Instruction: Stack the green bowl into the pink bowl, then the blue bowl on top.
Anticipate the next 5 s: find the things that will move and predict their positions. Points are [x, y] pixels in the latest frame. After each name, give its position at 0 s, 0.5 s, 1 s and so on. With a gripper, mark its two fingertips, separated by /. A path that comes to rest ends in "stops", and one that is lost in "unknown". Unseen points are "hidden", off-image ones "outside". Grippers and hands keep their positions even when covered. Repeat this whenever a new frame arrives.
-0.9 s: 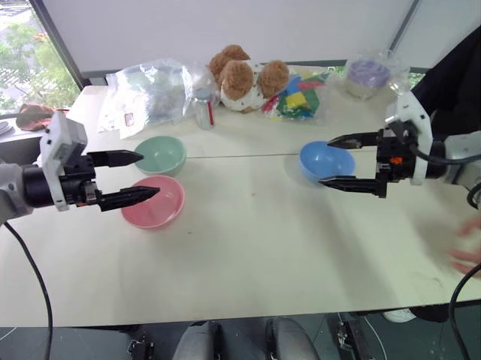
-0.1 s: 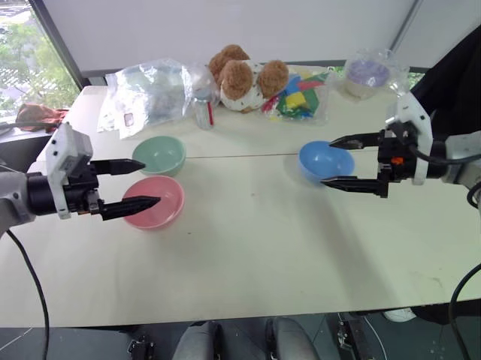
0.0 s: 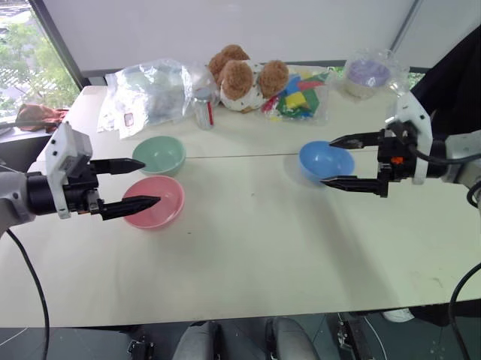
pink bowl: [153, 202] [153, 202] [153, 202] [160, 203] [196, 206] [232, 209] [253, 211] stops
green bowl: [159, 157] [159, 157] [159, 157] [159, 157] [159, 157] [159, 157] [159, 157] [160, 156] [159, 154] [235, 169] [261, 196]
left gripper: [146, 165]/[162, 199] [134, 185]/[144, 221] [152, 212]/[153, 243] [164, 223]/[165, 236] [198, 216]/[191, 236] [231, 210]/[216, 236] [232, 185]/[218, 219] [185, 171]/[186, 199] [169, 175]/[170, 177] [225, 185]/[228, 197] [247, 211]/[243, 222]
right gripper: [328, 145]/[320, 181] [319, 149]/[312, 185] [315, 158]/[311, 194] [321, 148]/[318, 186] [327, 150]/[322, 188] [333, 151]/[325, 190] [334, 150]/[325, 188] [328, 149]/[320, 187] [331, 147]/[322, 185] [346, 149]/[335, 185] [355, 151]/[342, 188]

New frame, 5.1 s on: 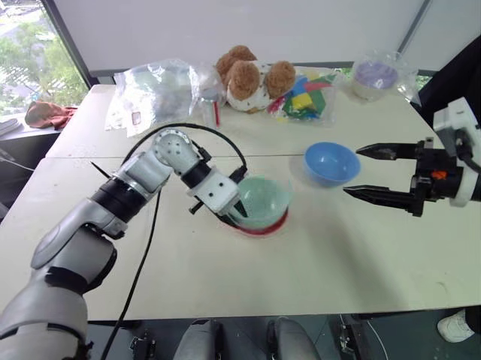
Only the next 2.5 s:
blue bowl: [327, 163] [327, 163] [327, 163] [321, 162] [288, 165] [257, 193]
left gripper: [247, 218]/[240, 228] [256, 163]/[240, 202] [188, 144]/[187, 179] [167, 139]/[173, 176] [155, 141]/[161, 176] [156, 140]/[163, 175]
right gripper: [356, 151]/[343, 189] [348, 153]/[334, 189] [325, 160]/[313, 186] [317, 174]/[311, 188] [300, 177]/[291, 195] [270, 206]/[265, 223]

